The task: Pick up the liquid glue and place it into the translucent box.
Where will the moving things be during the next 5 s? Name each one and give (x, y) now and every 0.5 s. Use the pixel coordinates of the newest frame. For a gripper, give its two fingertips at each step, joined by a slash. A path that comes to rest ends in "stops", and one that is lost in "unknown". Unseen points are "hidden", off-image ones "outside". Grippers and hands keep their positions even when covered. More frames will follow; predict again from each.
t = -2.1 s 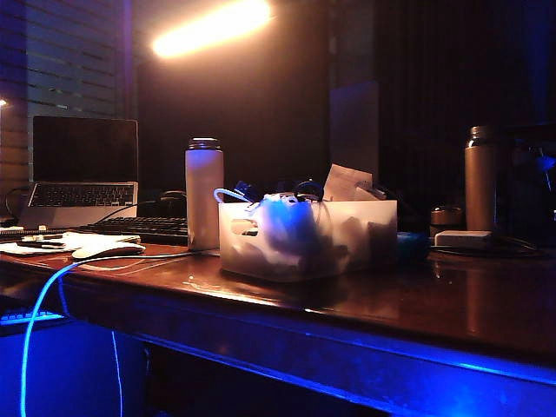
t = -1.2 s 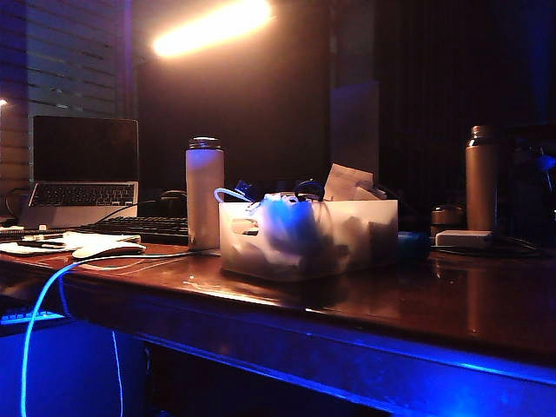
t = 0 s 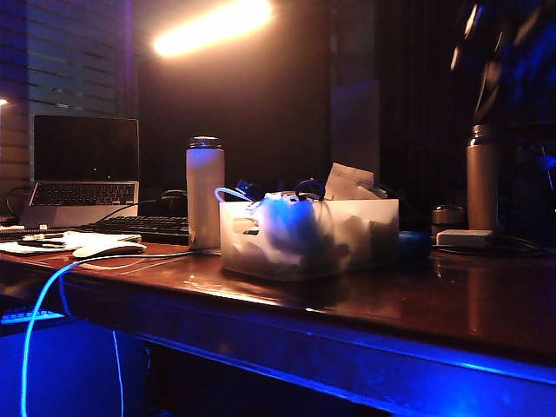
white glue bottle with blue cap: (398, 242) (398, 242) (398, 242) (399, 241) (401, 241) (401, 241) (401, 241) (401, 241) (401, 239) (401, 220) (392, 146)
robot's right gripper: (479, 113)/(482, 114) (413, 225)/(462, 222) (402, 232)/(447, 229) (393, 249)/(436, 248) (398, 253)/(421, 252) (399, 217)/(422, 216) (393, 224)/(424, 223) (394, 248)/(425, 247) (400, 250)/(417, 250) (402, 233)/(420, 233) (405, 151)/(422, 151)

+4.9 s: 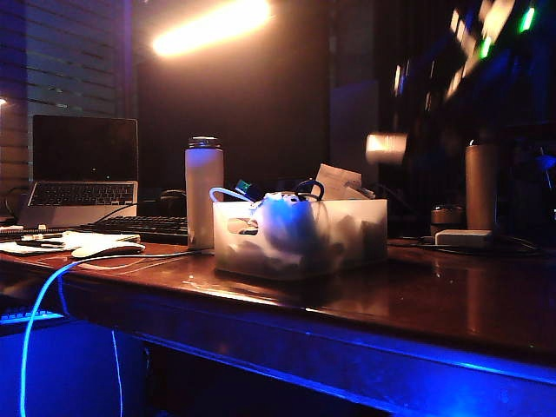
white glue bottle with blue cap: (401, 150) (341, 134) (322, 180) (321, 191) stops
robot's right gripper: (405, 165)/(423, 164) (340, 140)/(357, 143) (321, 188)/(338, 190) (313, 191)/(344, 194) (347, 124)/(349, 124) outside outside outside outside outside outside

